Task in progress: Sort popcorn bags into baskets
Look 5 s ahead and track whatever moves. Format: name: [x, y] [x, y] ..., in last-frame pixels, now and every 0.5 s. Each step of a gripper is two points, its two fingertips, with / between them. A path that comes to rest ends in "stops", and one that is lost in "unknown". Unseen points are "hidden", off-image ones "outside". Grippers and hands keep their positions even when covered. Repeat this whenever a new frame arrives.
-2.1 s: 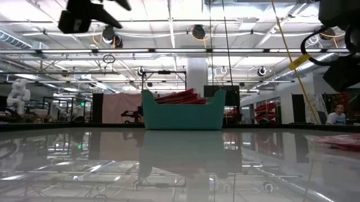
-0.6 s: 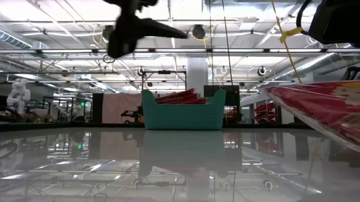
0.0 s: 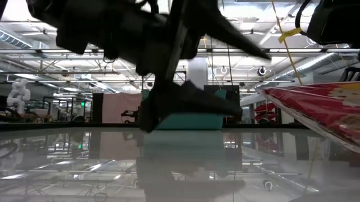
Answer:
red popcorn bag: [334, 110] [328, 107] [323, 103] [321, 100] [318, 108] [318, 109] [302, 69] [283, 21] hidden hidden hidden
robot's left gripper: [240, 103]/[265, 50] [250, 112]/[276, 69] [268, 84]/[283, 52] [273, 65]/[273, 64] [266, 72]/[266, 72] [267, 69]/[267, 68] [267, 52]/[268, 50] [196, 16]/outside outside outside outside
robot's right gripper: outside outside outside outside [321, 10]/[315, 34] [336, 54]/[320, 83] [359, 50]/[357, 54] outside outside outside outside

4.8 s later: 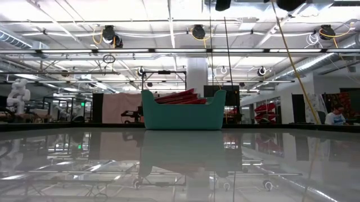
red popcorn bag: hidden hidden hidden hidden [173, 4] [177, 21] [185, 48] [181, 67] [176, 86] [174, 91] [174, 93]
robot's left gripper: outside outside outside outside outside [153, 11]/[154, 6] [131, 36]/[143, 28] [129, 43]/[138, 37] [128, 45]/[136, 39] [129, 43]/[136, 37] [127, 45]/[133, 40]
robot's right gripper: outside outside outside outside outside/[187, 4] [189, 11]/[189, 12] [195, 40]/[195, 40] [184, 70]/[185, 71] [185, 80]/[187, 83] [190, 73]/[194, 80] [201, 36]/[202, 41]

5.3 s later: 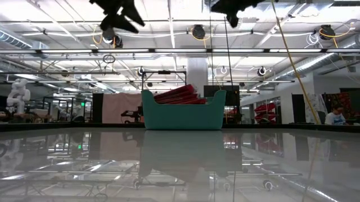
robot's left gripper: [137, 33]/[143, 27] outside outside outside [112, 16]/[112, 16] [107, 47]/[107, 47] [99, 57]/[98, 57] [100, 55]/[100, 55] [100, 52]/[100, 52] [100, 50]/[100, 50] [91, 43]/[91, 43]
robot's right gripper: [210, 11]/[210, 13] outside outside outside outside [264, 26]/[264, 26] [279, 40]/[279, 40] [279, 33]/[279, 33] [280, 38]/[280, 38] [281, 57]/[281, 57] [279, 39]/[279, 39]

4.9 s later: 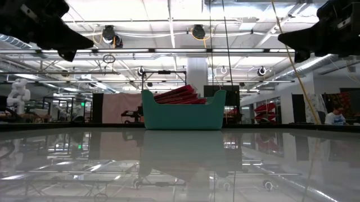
robot's left gripper: [94, 42]/[94, 42] [85, 44]/[85, 44] [80, 40]/[80, 40] [85, 46]/[85, 46] [86, 50]/[86, 50] [86, 47]/[86, 47] [87, 46]/[87, 46] [87, 41]/[87, 41] [85, 33]/[85, 33] [83, 45]/[83, 45] [84, 45]/[83, 44]

